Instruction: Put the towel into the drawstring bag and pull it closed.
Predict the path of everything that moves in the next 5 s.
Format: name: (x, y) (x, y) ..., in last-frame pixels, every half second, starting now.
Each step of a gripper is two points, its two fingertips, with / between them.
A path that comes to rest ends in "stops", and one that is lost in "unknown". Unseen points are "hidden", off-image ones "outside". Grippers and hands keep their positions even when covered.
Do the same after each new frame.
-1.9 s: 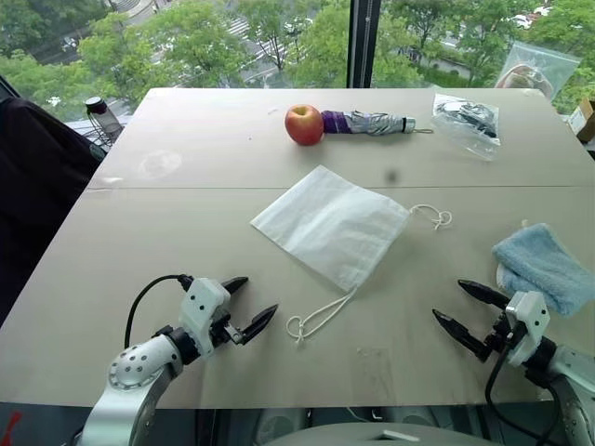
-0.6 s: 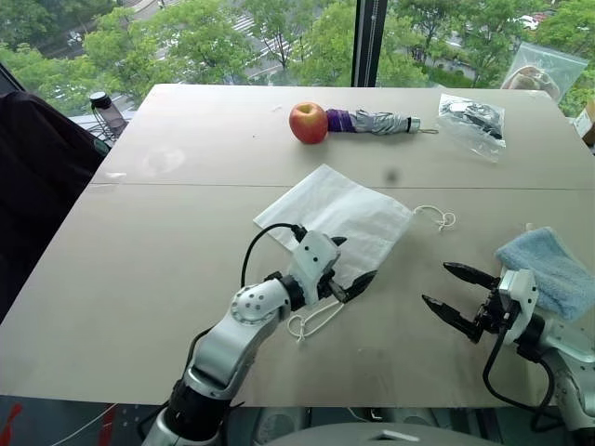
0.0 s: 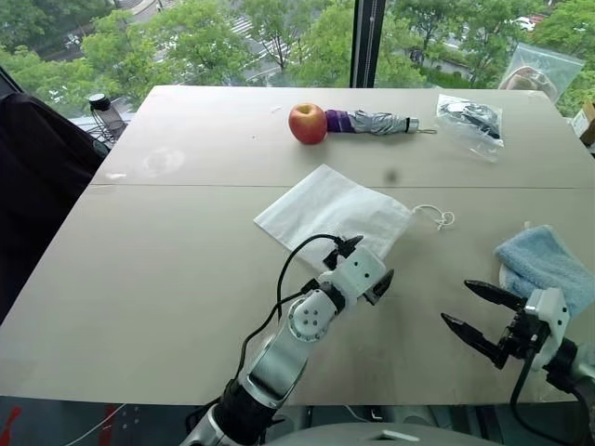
white drawstring bag: (334, 225) (325, 207) (311, 185) (306, 190) (305, 190) (305, 190) (305, 190) (305, 189) (303, 183) stops
left gripper: (363, 236)/(393, 269) (351, 237)/(363, 248) (316, 201)/(322, 204) (307, 196)/(313, 200) (290, 235)/(314, 262) (292, 224)/(315, 250) (294, 213)/(316, 239) (294, 202)/(314, 225) (289, 192)/(303, 206) (285, 181)/(292, 187) (285, 183)/(290, 186)
right gripper: (441, 314)/(464, 282) (446, 302)/(470, 271) (441, 288)/(468, 259) (500, 231)/(545, 210) (476, 260)/(513, 239) (454, 272)/(487, 248) (433, 284)/(460, 257) (431, 287)/(457, 259) (468, 277)/(500, 254) (505, 266)/(542, 249) (520, 266)/(551, 254)

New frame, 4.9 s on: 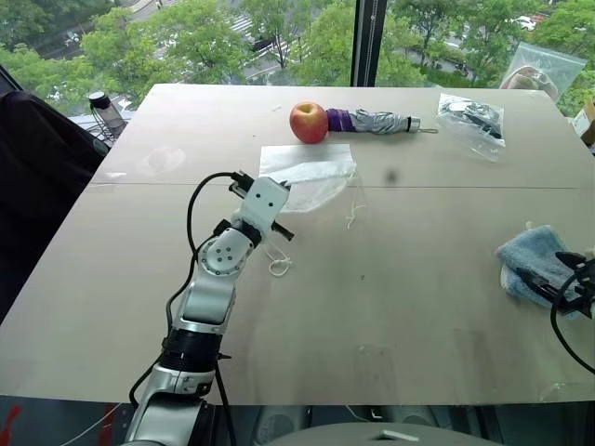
white drawstring bag: (303, 177) (303, 182) (303, 182) (300, 179) (304, 175) (310, 175) (316, 182) (315, 180) (319, 176) stops
blue towel: (547, 269) (552, 253) (563, 244) (513, 231) (410, 220) (370, 220) (340, 207) (337, 204) (345, 196) (349, 184) (341, 187)
left gripper: (285, 181)/(290, 185) (285, 187)/(289, 190) (286, 189)/(290, 192) (284, 183)/(287, 187) (288, 177)/(292, 180) (301, 182)/(306, 186) (305, 187)/(310, 192) (316, 187)/(322, 192) (332, 190)/(338, 194) (344, 195)/(350, 198) (332, 185)/(337, 187)
right gripper: (516, 269)/(555, 254) (530, 257)/(541, 256) (545, 245)/(552, 242) (501, 230)/(506, 225) (400, 227)/(402, 218) (358, 222)/(361, 214) (331, 204)/(334, 198) (331, 199)/(335, 194) (343, 192)/(348, 187) (352, 182)/(356, 175) (343, 181)/(341, 164)

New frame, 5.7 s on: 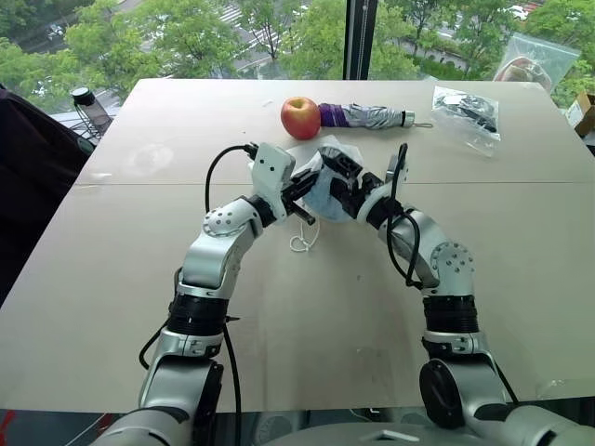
white drawstring bag: (315, 177) (322, 181) (322, 180) (321, 176) (320, 172) (314, 180) (320, 168) (330, 146) (340, 123) (342, 128) (356, 164)
blue towel: (330, 190) (333, 195) (334, 196) (337, 188) (339, 177) (337, 181) (339, 170) (342, 148) (344, 126) (348, 136) (375, 164)
left gripper: (315, 170)/(320, 173) (319, 169)/(324, 172) (320, 171)/(325, 174) (326, 179)/(331, 181) (334, 180)/(339, 183) (325, 165)/(331, 167) (321, 149)/(326, 151) (316, 128)/(321, 130) (311, 107)/(315, 109) (308, 106)/(312, 108) (296, 151)/(318, 159)
right gripper: (331, 180)/(320, 149) (326, 189)/(325, 184) (326, 191)/(326, 185) (332, 182)/(335, 175) (347, 177)/(356, 166) (350, 190)/(363, 184) (382, 159)/(394, 153) (410, 109)/(419, 105) (439, 59)/(444, 56) (445, 26)/(450, 23) (420, 45)/(425, 43)

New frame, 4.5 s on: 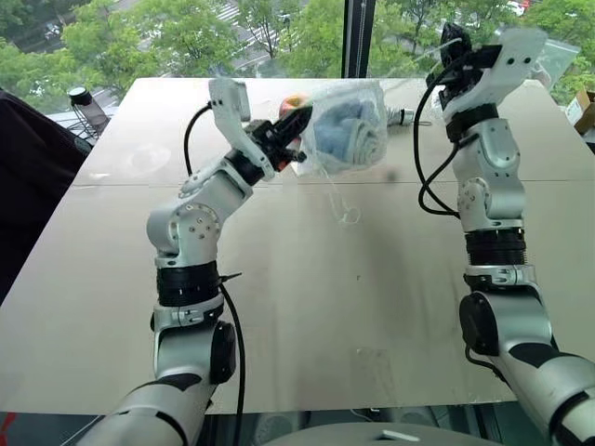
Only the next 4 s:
white drawstring bag: (342, 128) (356, 164) (356, 164) (356, 164) (353, 164) (346, 157) (338, 146) (332, 164) (328, 172)
blue towel: (348, 136) (375, 164) (375, 164) (375, 164) (371, 167) (356, 161) (337, 147) (334, 167) (329, 175)
left gripper: (308, 106)/(312, 108) (296, 151)/(318, 159) (330, 205)/(350, 220) (342, 199)/(355, 209) (333, 200)/(337, 203) (274, 184)/(279, 187) (193, 167)/(199, 168) (159, 195)/(165, 195) (142, 203)/(148, 203)
right gripper: (445, 26)/(450, 23) (420, 45)/(425, 43) (415, 46)/(419, 44) (413, 46)/(418, 44) (416, 50)/(421, 48) (432, 68)/(437, 65) (461, 105)/(465, 102) (489, 134)/(493, 131) (492, 151)/(496, 149)

